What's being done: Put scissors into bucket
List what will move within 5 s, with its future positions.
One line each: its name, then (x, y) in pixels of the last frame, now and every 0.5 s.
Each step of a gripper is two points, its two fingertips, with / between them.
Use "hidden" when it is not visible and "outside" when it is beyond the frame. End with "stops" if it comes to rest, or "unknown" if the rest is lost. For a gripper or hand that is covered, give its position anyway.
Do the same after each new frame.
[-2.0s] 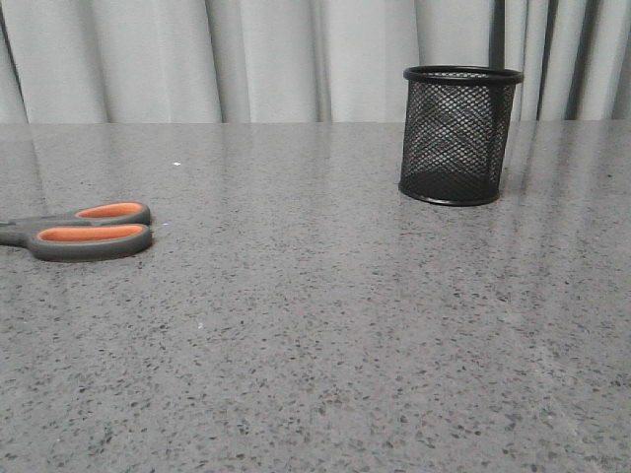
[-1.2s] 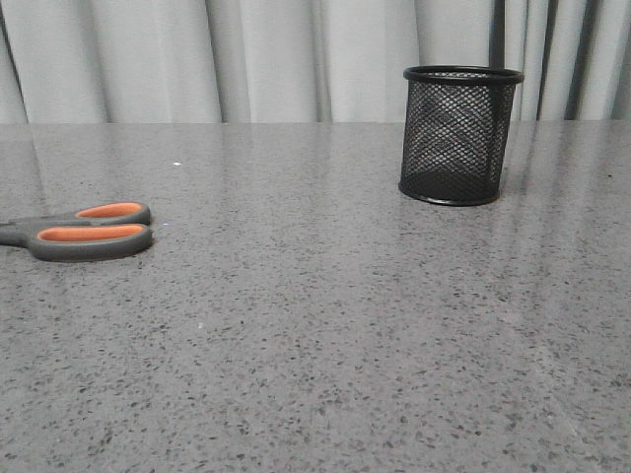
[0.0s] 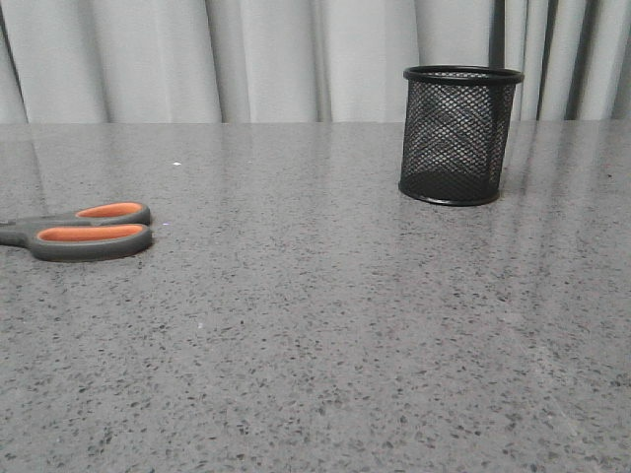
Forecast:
robot's left gripper: outside outside outside outside outside outside outside outside (10, 221)/outside (9, 227)/outside outside

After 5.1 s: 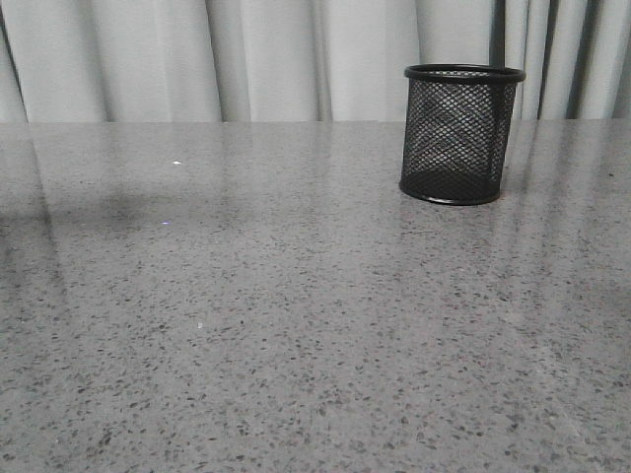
grey and orange scissors: hidden hidden hidden hidden hidden hidden hidden hidden (508, 32) (504, 53) (511, 59)

